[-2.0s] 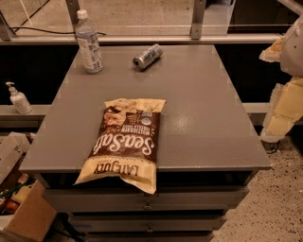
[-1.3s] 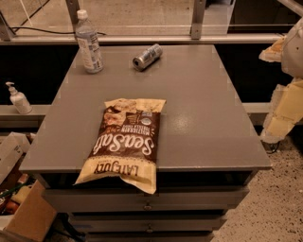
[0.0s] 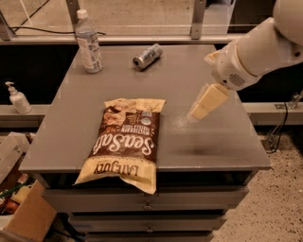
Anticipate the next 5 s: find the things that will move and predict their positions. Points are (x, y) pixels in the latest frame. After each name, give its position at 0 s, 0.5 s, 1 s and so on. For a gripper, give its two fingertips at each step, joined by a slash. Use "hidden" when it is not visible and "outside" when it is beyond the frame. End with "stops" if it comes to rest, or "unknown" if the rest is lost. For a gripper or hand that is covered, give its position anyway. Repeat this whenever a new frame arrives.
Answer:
robot gripper with yellow fingers: (190, 119)/(205, 59) (161, 100)/(181, 46) (134, 84)/(160, 36) (115, 75)/(142, 34) (101, 70)/(128, 33) (90, 66)/(116, 33) (81, 63)/(106, 33) (77, 57)/(96, 35) (76, 50)/(85, 39) (80, 48)/(88, 38) (83, 47)/(90, 36)

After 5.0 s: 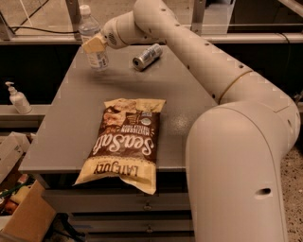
clear plastic water bottle: (93, 40) (106, 31) (129, 30) (150, 36) (157, 44) (161, 54) (168, 64) (170, 73) (172, 79) stops
robot gripper with yellow fingers: (83, 47)/(90, 36) (96, 38)/(103, 27) (120, 38)/(127, 26) (141, 43)/(148, 31) (148, 53)/(155, 40) (153, 65)/(159, 50) (160, 76)/(165, 60) (163, 84)/(168, 68) (165, 90)/(169, 73) (165, 91)/(170, 74) (167, 93)/(171, 75)

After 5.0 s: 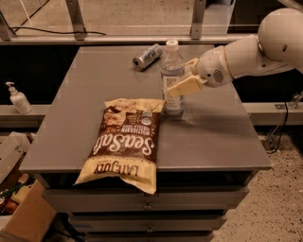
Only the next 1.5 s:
clear plastic water bottle: (173, 80) (180, 80) (178, 79) (177, 79)
robot gripper with yellow fingers: (167, 93)/(171, 75) (171, 106)/(181, 69) (176, 112)/(187, 69) (190, 110)/(201, 69)

